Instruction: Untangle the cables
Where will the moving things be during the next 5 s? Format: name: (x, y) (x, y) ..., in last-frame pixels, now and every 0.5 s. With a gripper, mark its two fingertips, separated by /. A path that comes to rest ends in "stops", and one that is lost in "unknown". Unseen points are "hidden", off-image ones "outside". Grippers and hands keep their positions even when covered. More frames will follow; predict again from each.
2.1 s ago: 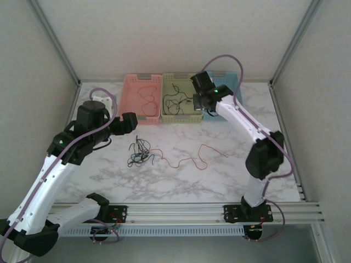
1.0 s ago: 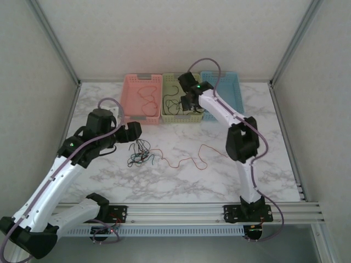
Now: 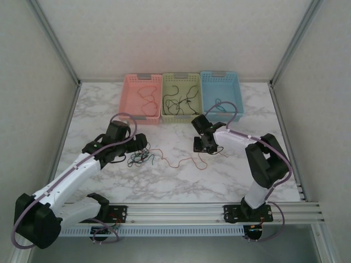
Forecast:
red cable: (185, 157) (183, 149) (190, 144) (198, 140) (185, 147) (178, 151) (176, 152) (179, 152) (199, 148) (219, 144) (221, 142)
teal cable: (141, 156) (141, 156) (141, 156) (141, 156) (140, 153) (138, 151) (135, 151) (131, 151) (122, 150) (113, 149) (118, 150)
black cable: (140, 151) (140, 151) (140, 151) (139, 152) (137, 146) (135, 142) (133, 141) (130, 141) (123, 144) (116, 146) (121, 147)
black cable: (138, 153) (138, 153) (138, 153) (138, 154) (136, 149) (134, 145) (132, 145) (129, 145) (123, 145) (116, 146) (122, 146)
robot's left gripper: (123, 143)/(140, 138) (125, 145)/(143, 139) (128, 146)/(144, 141) (136, 147)/(139, 146) (131, 135)/(132, 135) (124, 124)/(125, 124) (123, 127)/(124, 127) (123, 129)/(123, 129) (118, 128)/(119, 128) (115, 130)/(116, 129) (115, 130)/(116, 130)
robot's right gripper: (198, 149)/(205, 150) (205, 127)/(205, 127) (237, 109)/(237, 109) (243, 110)/(243, 110) (222, 133)/(236, 134) (178, 146)/(188, 144) (159, 155)/(167, 152) (165, 153)/(166, 153) (203, 123)/(203, 123) (232, 121)/(233, 121) (231, 121)/(231, 121)

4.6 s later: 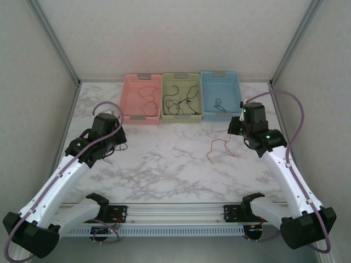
red cable: (223, 144) (220, 141) (218, 139) (216, 138) (213, 145) (210, 152) (199, 135) (174, 107) (147, 86) (140, 103) (140, 103)
teal cable: (111, 149) (119, 151) (128, 153) (135, 154) stops
black cable: (114, 147) (123, 147) (132, 148) (139, 148) stops
black cable: (115, 146) (124, 146) (132, 146) (139, 146) stops
robot's left gripper: (114, 130)/(115, 130) (117, 131)/(118, 131) (124, 136)/(125, 135) (119, 136)/(133, 132) (119, 137)/(134, 133) (119, 139)/(134, 134) (119, 139)/(133, 134) (110, 138)/(126, 132) (107, 140)/(124, 134) (107, 140)/(123, 135) (113, 146)/(129, 140)
robot's right gripper: (234, 122)/(234, 122) (230, 117)/(231, 117) (231, 123)/(231, 123) (231, 113)/(232, 113) (226, 154)/(228, 154) (219, 156)/(226, 157) (215, 144)/(215, 145) (179, 82)/(179, 82) (153, 73)/(153, 73) (141, 94)/(149, 95) (158, 99)/(166, 99)

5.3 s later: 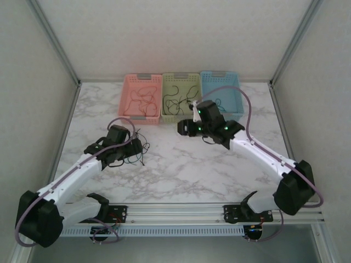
teal cable: (135, 154) (133, 156) (140, 151) (144, 146) (141, 140) (142, 135) (144, 137) (145, 139) (151, 141) (166, 141) (180, 140)
black cable: (139, 148) (138, 150) (140, 141) (142, 132) (139, 127) (142, 121) (147, 122) (153, 123) (164, 122) (175, 122) (186, 122)
black cable: (139, 146) (138, 150) (144, 143) (149, 137) (146, 131) (148, 127) (150, 128) (152, 132) (158, 134) (171, 132) (184, 129)
robot's left gripper: (120, 150)/(135, 144) (130, 153)/(141, 151) (136, 145)/(137, 145) (140, 135)/(141, 135) (135, 131)/(135, 131) (135, 127)/(135, 127) (138, 130)/(138, 130) (138, 132)/(139, 132) (141, 137)/(143, 137) (138, 139)/(141, 138) (138, 140)/(143, 139)
robot's right gripper: (179, 127)/(186, 127) (188, 132)/(196, 132) (190, 134)/(198, 134) (176, 139)/(185, 138) (169, 146)/(178, 143) (168, 145)/(177, 140) (156, 137)/(163, 129) (166, 123)/(166, 123) (190, 110)/(190, 110) (194, 107)/(194, 107) (195, 103)/(195, 103)

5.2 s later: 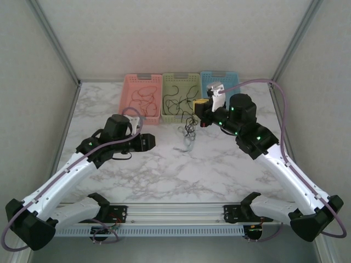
teal cable: (186, 140) (179, 144) (174, 147) (173, 147) (171, 146) (154, 140) (143, 148) (144, 159) stops
black cable: (190, 122) (185, 130) (180, 138) (179, 139) (177, 138) (173, 131) (208, 127) (230, 124) (224, 110) (197, 75) (184, 70)
black cable: (190, 128) (183, 138) (178, 145) (177, 146) (176, 145) (159, 139) (138, 139) (132, 141) stops
robot's left gripper: (144, 139)/(153, 138) (150, 137)/(160, 136) (160, 141)/(170, 137) (167, 139)/(175, 135) (174, 140)/(174, 140) (158, 139)/(158, 138) (131, 137)/(132, 137) (126, 140)/(127, 140) stops
robot's right gripper: (194, 103)/(194, 103) (186, 123)/(186, 123) (182, 127)/(182, 127) (180, 129)/(180, 128) (181, 129)/(181, 128) (203, 120)/(204, 120) (247, 113)/(248, 114) (255, 115)/(255, 115) (239, 92)/(239, 92) (221, 50)/(221, 50) (200, 44)/(200, 44)

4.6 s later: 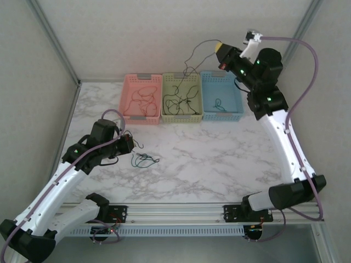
black cable: (191, 67) (182, 70) (178, 82) (177, 94) (177, 97) (178, 101) stops
black cable: (134, 141) (134, 140) (134, 141) (135, 141) (136, 140) (138, 139) (147, 127) (152, 122) (152, 125) stops
robot's left gripper: (129, 141)/(129, 141) (129, 141)/(129, 141) (128, 141)/(128, 141) (129, 142)/(130, 142) (130, 141)/(130, 141) (132, 139)/(132, 139) (140, 122)/(140, 122) (142, 125)/(142, 125) (143, 128)/(143, 128) (144, 130)/(144, 130) (141, 130)/(141, 130)
robot's right gripper: (217, 45)/(218, 45) (196, 46)/(196, 46) (189, 68)/(190, 68) (191, 96)/(192, 97) (191, 94)/(198, 97) (184, 99)/(191, 100) (172, 130)/(178, 123) (164, 137)/(168, 127) (162, 144)/(163, 130) (159, 141)/(159, 133) (165, 133)/(165, 133)

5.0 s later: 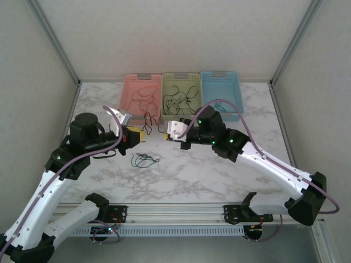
black cable: (150, 124) (167, 117) (171, 113) (176, 100) (176, 100) (175, 103) stops
robot's left gripper: (141, 130)/(141, 130) (130, 133)/(130, 133) (124, 130)/(124, 130) (155, 104)/(155, 104) (180, 90)/(181, 90) (172, 98)/(177, 97) (166, 98)/(175, 96) (139, 95)/(151, 92) (130, 107)/(143, 105) (129, 112)/(142, 110) (124, 130)/(138, 127)
robot's right gripper: (164, 133)/(164, 133) (210, 107)/(211, 107) (225, 103)/(225, 103) (196, 98)/(197, 97) (183, 97)/(183, 97) (183, 97)/(183, 97) (189, 98)/(189, 98) (182, 104)/(190, 102) (166, 107)/(175, 103) (167, 116)/(175, 112) (173, 118)/(181, 113)

